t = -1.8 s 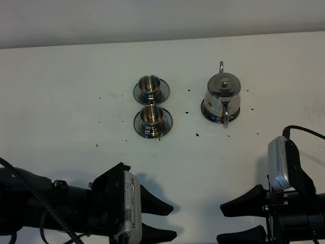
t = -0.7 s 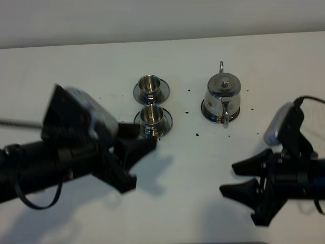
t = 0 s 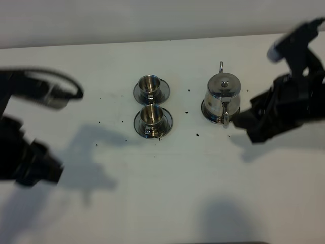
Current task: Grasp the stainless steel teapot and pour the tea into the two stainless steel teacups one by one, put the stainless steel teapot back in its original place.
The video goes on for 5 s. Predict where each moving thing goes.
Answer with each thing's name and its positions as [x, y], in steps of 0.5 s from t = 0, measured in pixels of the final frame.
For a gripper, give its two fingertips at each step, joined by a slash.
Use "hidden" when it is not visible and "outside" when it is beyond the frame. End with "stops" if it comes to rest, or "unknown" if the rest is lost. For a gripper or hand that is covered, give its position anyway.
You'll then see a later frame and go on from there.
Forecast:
right gripper: [232, 119]/[241, 117] [231, 95]/[238, 97] [229, 92]/[236, 95] [227, 89]/[234, 92] [224, 84]/[231, 88] [217, 70]/[228, 75] [230, 82]/[252, 80] [232, 98]/[257, 96] [221, 103]/[248, 101] [211, 106]/[240, 103] [211, 110]/[240, 107]

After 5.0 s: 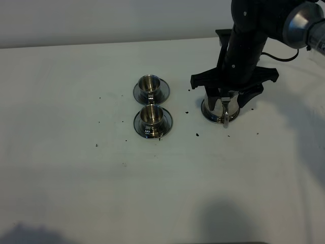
stainless steel teapot: [222, 97] [222, 97] [222, 97] [222, 97] [222, 97] [222, 95] [223, 94] [223, 93] [224, 93] [226, 90] [224, 78]
right gripper: [211, 110]/[240, 107] [208, 111]/[237, 109] [209, 114]/[237, 112] [209, 118]/[237, 115] [211, 116]/[237, 114] [219, 114]/[235, 112] [225, 112]/[235, 111] [227, 112]/[236, 111] [229, 113]/[238, 112] [231, 110]/[240, 108] [231, 101]/[240, 98]

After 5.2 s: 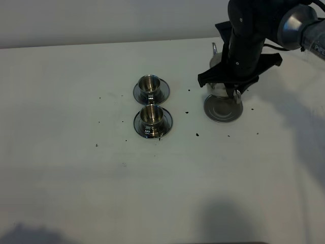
stainless steel teapot: [223, 74] [208, 67] [199, 66] [193, 70] [189, 73] [189, 74] [188, 69] [187, 65] [187, 63] [187, 61] [187, 59]
right gripper: [231, 98]/[240, 95] [220, 88]/[228, 84] [214, 84]/[220, 79] [210, 83]/[214, 77] [209, 81]/[212, 75] [210, 77]/[212, 71] [210, 69]/[212, 63] [209, 62]/[211, 56] [209, 57]/[211, 52] [208, 53]/[210, 47] [207, 48]/[209, 43]

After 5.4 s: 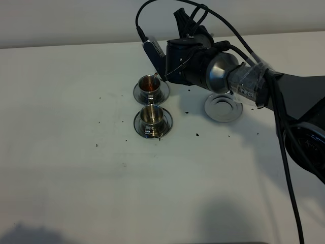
stainless steel teapot: [186, 57] [186, 57] [186, 56] [186, 56] [183, 60] [178, 65] [182, 72] [188, 82] [190, 92] [192, 102] [191, 104]
right gripper: [206, 44]/[208, 39] [205, 43]/[207, 38] [204, 41]/[206, 36] [204, 41]/[206, 36] [204, 52]/[206, 46] [198, 69]/[202, 63] [201, 85]/[206, 79] [206, 96]/[211, 90] [209, 104]/[213, 98] [212, 111]/[215, 105] [213, 107]/[215, 101]

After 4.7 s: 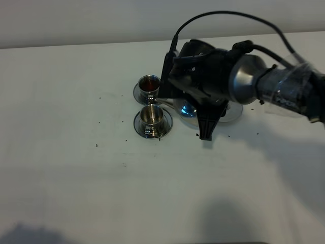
stainless steel teapot: [193, 106] [190, 102] [187, 98] [186, 94] [186, 91] [186, 89] [184, 88] [181, 87] [181, 86] [180, 85] [181, 89]
right gripper: [213, 115]/[216, 108] [212, 101]/[215, 95] [211, 88]/[213, 82] [209, 80]/[211, 74] [207, 74]/[209, 68] [205, 69]/[207, 63] [202, 66]/[204, 60] [197, 63]/[200, 57] [196, 61]/[198, 55] [194, 59]/[196, 53] [199, 66]/[201, 61]

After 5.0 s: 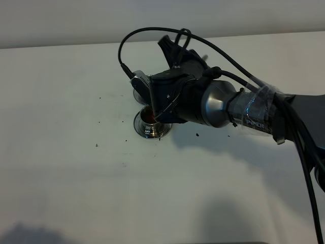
stainless steel teapot: [181, 89] [181, 96] [177, 106] [171, 125] [187, 117] [217, 91] [226, 89] [226, 92] [226, 95] stops
right gripper: [200, 67]/[202, 62] [203, 91]/[205, 85] [198, 116]/[202, 109] [190, 140]/[197, 135] [206, 135]/[213, 130] [234, 110]/[241, 105] [242, 108]/[248, 103] [242, 111]/[248, 106] [241, 113]/[248, 108] stops

